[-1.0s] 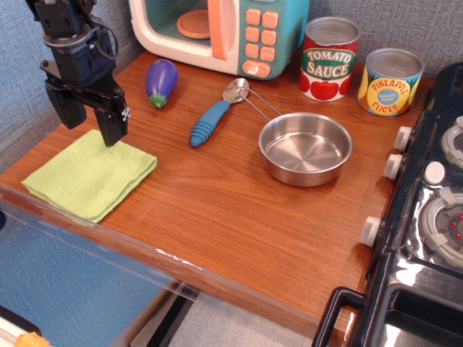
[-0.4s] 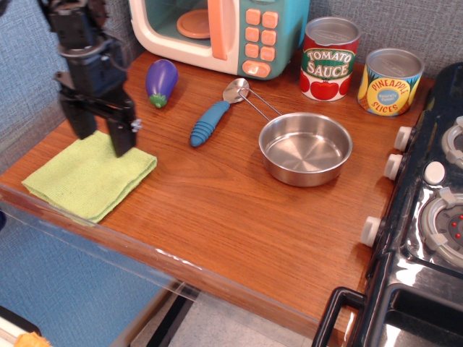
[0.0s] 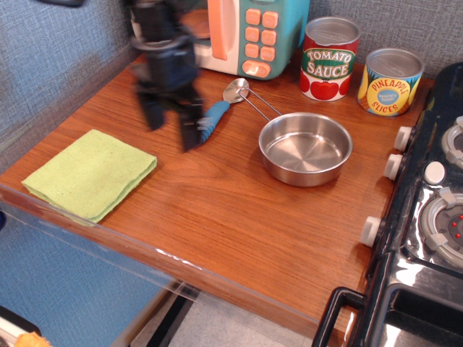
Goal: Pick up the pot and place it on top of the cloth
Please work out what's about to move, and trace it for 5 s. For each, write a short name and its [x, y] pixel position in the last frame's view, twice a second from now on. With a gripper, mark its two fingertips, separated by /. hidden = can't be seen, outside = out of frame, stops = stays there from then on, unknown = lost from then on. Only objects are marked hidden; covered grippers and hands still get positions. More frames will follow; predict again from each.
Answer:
steel pot with wire handle: [305, 148] [305, 148] [302, 146] [295, 140] [287, 134] [263, 128] [177, 126] [91, 124] [54, 140] [74, 156] [72, 160]
black robot gripper: [156, 127]/[191, 147] [274, 142]/[301, 173] [339, 151]/[359, 184] [323, 151]/[338, 175] [308, 151]/[318, 166] [279, 150]/[285, 157] [198, 146]/[204, 153] [117, 142]/[123, 149] [80, 160]/[87, 167] [101, 183]/[108, 190] [97, 176]/[110, 189]

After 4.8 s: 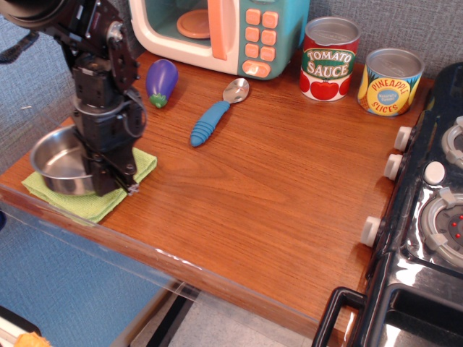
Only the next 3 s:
black robot gripper: [102, 185]/[108, 192] [91, 162]/[114, 183] [85, 144]/[120, 173] [87, 134]/[125, 161] stops

